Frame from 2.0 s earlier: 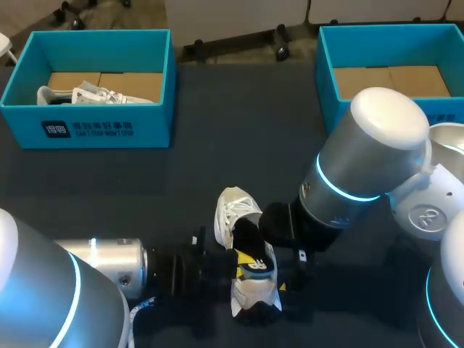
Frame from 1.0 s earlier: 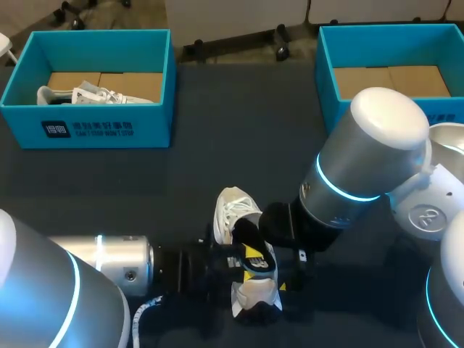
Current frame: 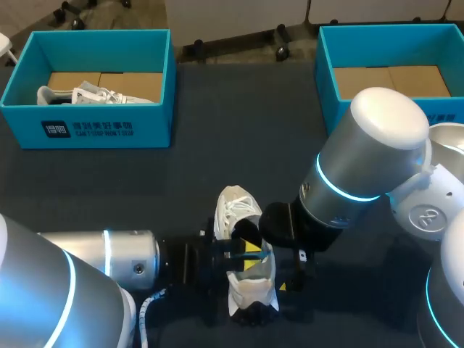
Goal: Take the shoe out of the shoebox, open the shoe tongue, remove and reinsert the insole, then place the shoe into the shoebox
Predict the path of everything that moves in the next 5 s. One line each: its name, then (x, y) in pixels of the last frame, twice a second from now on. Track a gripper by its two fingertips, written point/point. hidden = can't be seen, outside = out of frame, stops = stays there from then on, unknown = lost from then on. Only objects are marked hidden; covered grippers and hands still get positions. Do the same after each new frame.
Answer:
robot's left gripper: (259, 251)/(258, 258) (258, 259)/(258, 264) (258, 259)/(258, 262) (253, 255)/(250, 272) (246, 255)/(242, 271) (233, 261)/(228, 273) (217, 258)/(214, 262) (210, 252)/(209, 253) (210, 249)/(209, 250) (202, 231)/(201, 231) (227, 237)/(226, 237)
robot's right gripper: (285, 288)/(281, 249) (285, 288)/(281, 249) (285, 288)/(281, 249) (285, 288)/(281, 249) (285, 288)/(281, 249) (286, 286)/(282, 248) (316, 268)/(308, 232) (345, 262)/(332, 225) (368, 258)/(353, 222) (395, 257)/(379, 220) (396, 258)/(380, 221)

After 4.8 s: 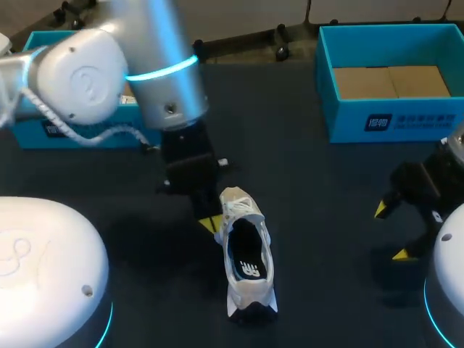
robot's left gripper: (215, 230)/(214, 231) (234, 241)/(233, 241) (233, 258)/(232, 258) (234, 270)/(234, 270) (240, 282)/(239, 282) (248, 284)/(247, 284) (246, 294)/(245, 294) (255, 292)/(254, 292) (251, 294)/(251, 294) (253, 272)/(253, 272) (255, 260)/(244, 262)

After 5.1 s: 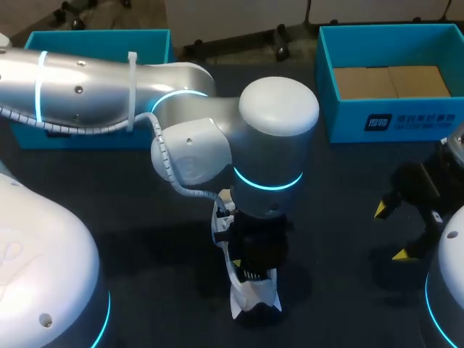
robot's left gripper: (257, 259)/(239, 262) (262, 254)/(223, 265) (265, 247)/(225, 259) (265, 242)/(224, 253) (266, 237)/(224, 247) (262, 223)/(222, 234) (258, 197)/(218, 210) (242, 206)/(230, 209) (247, 233)/(235, 236) (251, 236)/(237, 240) (258, 234)/(234, 243)

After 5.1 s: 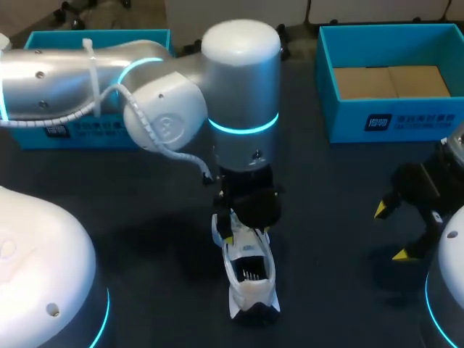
white sneaker: (246, 256) (246, 256) (246, 256) (246, 256) (246, 256) (246, 256) (245, 252) (244, 243) (242, 233) (225, 203) (182, 142)
robot's left gripper: (259, 232)/(231, 243) (249, 213)/(214, 237) (253, 229)/(234, 263) (242, 240)/(246, 281) (246, 263)/(252, 303) (253, 280)/(260, 319) (254, 288)/(262, 328) (255, 295)/(260, 318) (257, 295)/(259, 302) (238, 249)/(238, 256) (212, 195)/(210, 201)

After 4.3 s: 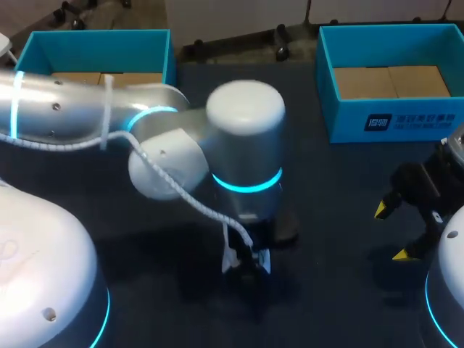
white sneaker: (241, 228) (199, 167) (157, 106) (115, 45) (91, 36) (75, 23) (71, 15) (67, 6) (51, 2) (49, 1) (67, 2)
robot's left gripper: (248, 271)/(248, 278) (223, 219)/(222, 226) (183, 149)/(182, 156) (108, 73)/(107, 78) (87, 63)/(86, 67) (71, 45)/(70, 49) (58, 21)/(57, 25) (60, 16)/(59, 19) (42, 3)/(41, 6) (27, 0)/(23, 3) (19, 6)/(13, 7)

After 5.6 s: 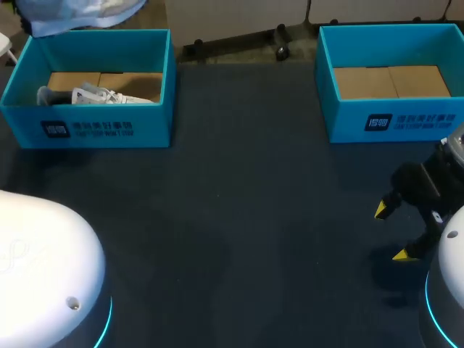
white sneaker: (80, 7) (78, 22) (83, 38) (84, 39) (87, 42) (90, 45) (98, 55) (104, 61) (108, 67) (109, 69) (108, 71)
robot's left gripper: (21, 10)/(13, 11) (17, 18)/(10, 17) (25, 34)/(19, 33) (27, 39)/(21, 38) (34, 42)/(27, 41) (36, 42)/(29, 41) (43, 50)/(37, 49) (54, 58)/(48, 57) (59, 66)/(53, 65) (62, 69)/(56, 68) (63, 74)/(55, 72)

